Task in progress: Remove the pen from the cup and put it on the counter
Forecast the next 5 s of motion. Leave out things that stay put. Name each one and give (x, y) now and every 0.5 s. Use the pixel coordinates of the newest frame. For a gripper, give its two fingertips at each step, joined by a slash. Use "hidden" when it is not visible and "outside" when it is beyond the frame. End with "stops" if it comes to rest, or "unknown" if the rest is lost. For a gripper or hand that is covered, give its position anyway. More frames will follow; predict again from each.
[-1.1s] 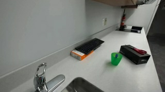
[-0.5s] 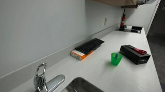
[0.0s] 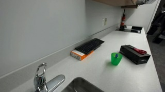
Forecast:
pen with blue cap: (116, 59) (116, 59) (116, 59) (116, 59) (116, 59) (116, 59) (117, 57) (119, 55) (118, 46) (113, 53) (108, 68)
green plastic cup: (116, 59) (116, 59) (116, 59) (116, 59) (116, 59) (116, 59) (117, 58) (119, 57) stops
gripper: (150, 35)/(155, 42) (138, 48)/(137, 58) (136, 48)/(133, 57) (131, 51)/(125, 59) (124, 54)/(116, 60) (120, 54)/(112, 59) (118, 54)/(115, 56) (120, 52)/(119, 53) (120, 42)/(118, 43) (113, 51)/(111, 52) (109, 66)/(107, 68)

